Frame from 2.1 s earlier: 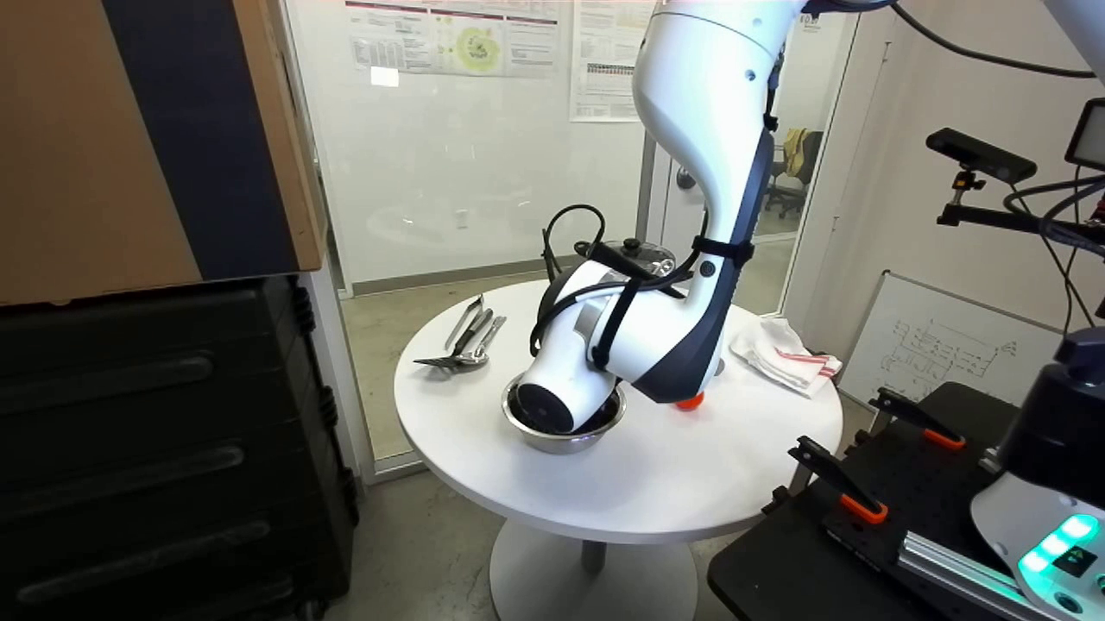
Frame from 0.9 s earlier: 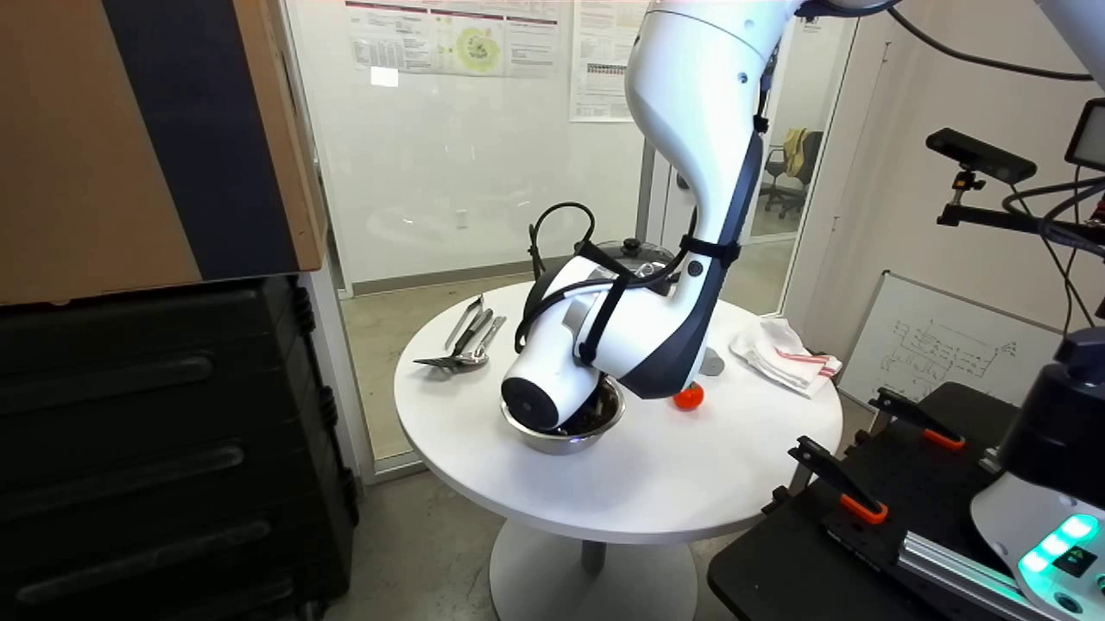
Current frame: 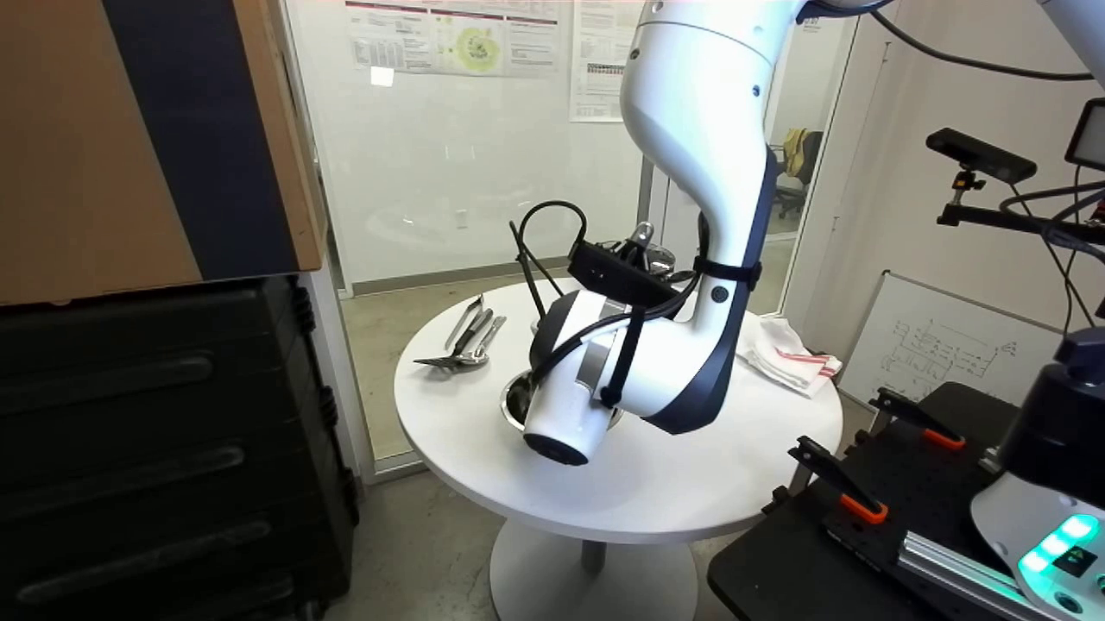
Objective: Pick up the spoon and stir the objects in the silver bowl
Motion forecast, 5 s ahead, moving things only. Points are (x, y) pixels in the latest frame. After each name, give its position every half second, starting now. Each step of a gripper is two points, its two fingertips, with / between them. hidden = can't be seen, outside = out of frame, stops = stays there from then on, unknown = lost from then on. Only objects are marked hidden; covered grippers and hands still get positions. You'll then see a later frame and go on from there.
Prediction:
gripper: (620, 244)/(638, 254) (628, 251)/(647, 260) (629, 278)/(648, 286) (628, 274)/(647, 283) (630, 255)/(648, 265) (625, 255)/(642, 267) (617, 265)/(633, 278) (614, 271)/(630, 283) (612, 281)/(629, 293) (609, 277)/(626, 288) (606, 257)/(623, 268)

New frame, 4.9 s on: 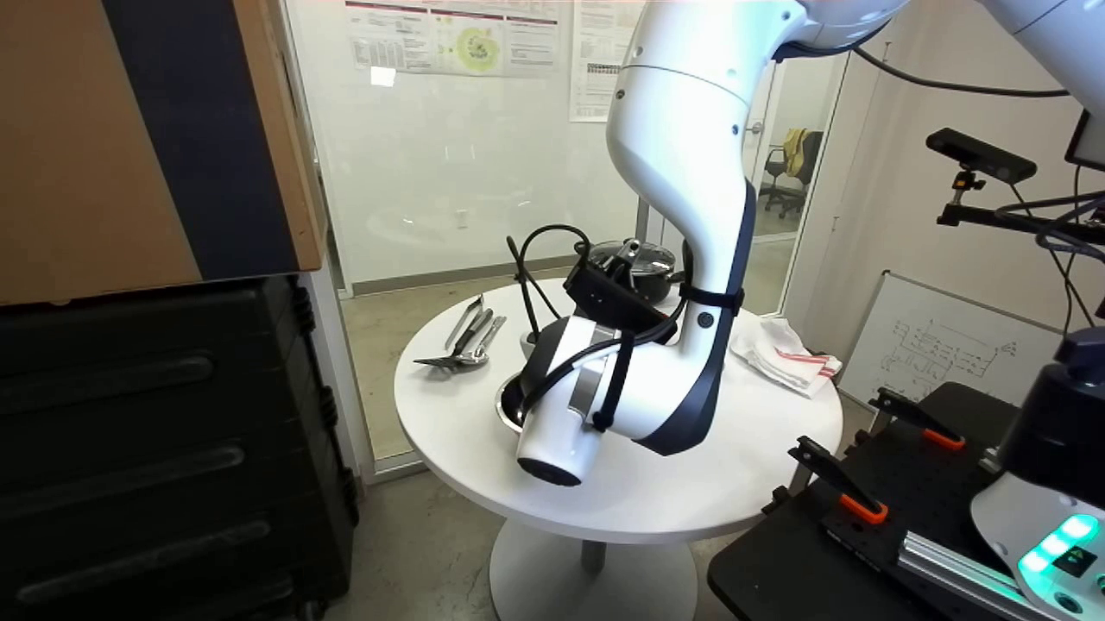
black serving spoon with metal handle end: (587, 331) (584, 324) (593, 319) (608, 315) (637, 313) (666, 312) (689, 312) (682, 324) (678, 339) (680, 346) (681, 355)
gripper: (607, 258)/(623, 270) (604, 247)/(621, 258) (614, 247)/(632, 256) (631, 244)/(648, 256) (650, 211)/(665, 227) (704, 244)/(714, 261) (758, 284)/(763, 301) (748, 314)/(750, 328) (725, 315)/(723, 329) (714, 312)/(711, 325) (714, 318)/(713, 332)

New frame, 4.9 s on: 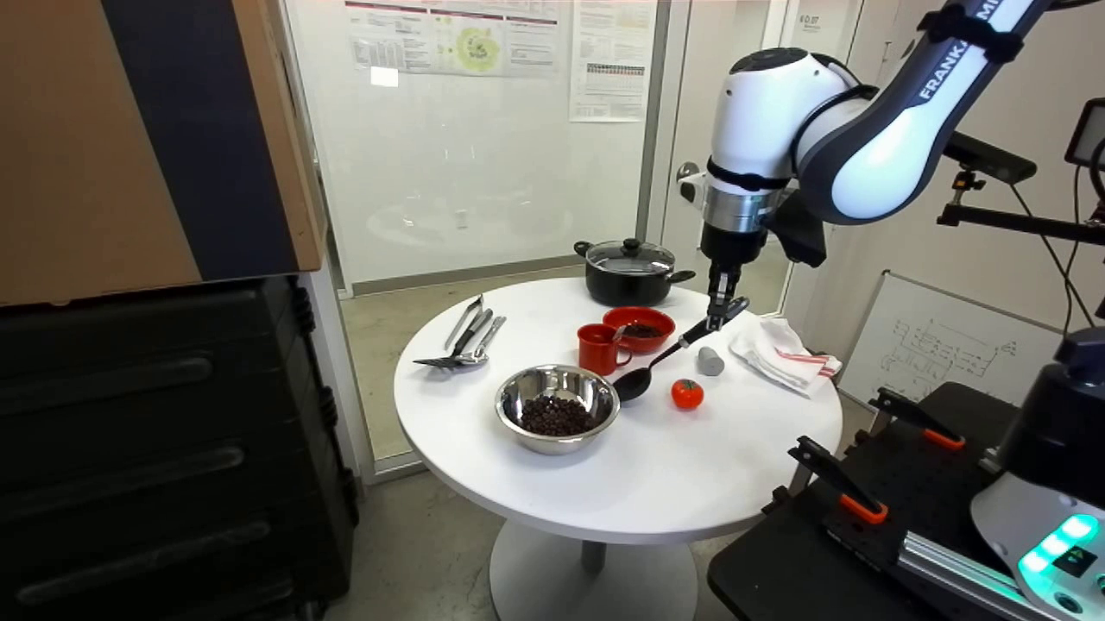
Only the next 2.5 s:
black serving spoon with metal handle end: (679, 348) (687, 374) (692, 390) (677, 394) (652, 394) (637, 397)
gripper: (712, 314)/(710, 327) (727, 351)/(727, 367) (745, 378)/(744, 394) (734, 391)/(731, 407) (697, 403)/(693, 418) (693, 386)/(681, 416)

